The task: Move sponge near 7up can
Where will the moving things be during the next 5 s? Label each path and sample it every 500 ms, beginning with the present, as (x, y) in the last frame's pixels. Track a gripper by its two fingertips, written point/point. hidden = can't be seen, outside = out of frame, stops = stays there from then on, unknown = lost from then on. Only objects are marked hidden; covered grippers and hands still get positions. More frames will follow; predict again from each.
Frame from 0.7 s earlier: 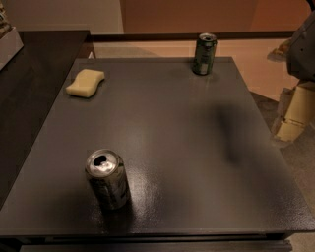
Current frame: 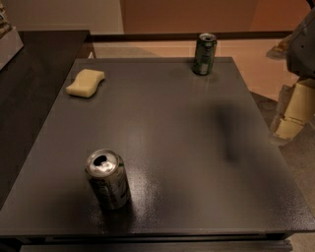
robot gripper: (278, 143)/(268, 55) (246, 127)/(240, 47) (210, 116)/(207, 42) (174, 109)/(176, 38) (143, 106)/(151, 37) (125, 104)/(141, 45) (114, 102)/(132, 51) (103, 101)/(122, 54) (93, 102)/(111, 58) (86, 103)/(101, 61) (82, 103)/(94, 62)

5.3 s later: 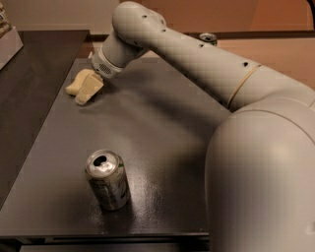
yellow sponge: (85, 83) (86, 81) (88, 80) (93, 80) (103, 84) (119, 97) (132, 113) (141, 128) (146, 142) (148, 153) (150, 159)
robot gripper: (79, 102)/(90, 62) (84, 98)/(93, 64) (89, 94)/(96, 66) (97, 92)/(102, 68) (110, 97)/(113, 70) (127, 110)/(127, 81) (141, 126)/(138, 95) (152, 141)/(145, 109) (157, 156)/(149, 122) (160, 167)/(149, 132) (165, 177)/(149, 130)

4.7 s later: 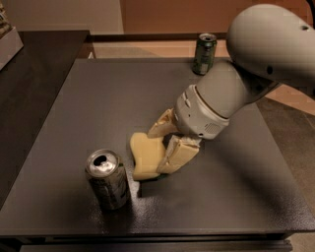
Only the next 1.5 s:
yellow sponge: (148, 157) (151, 161) (153, 165) (155, 167)
robot gripper: (161, 171)/(149, 135) (167, 181)/(150, 127) (173, 190)/(150, 119) (177, 197)/(151, 114)

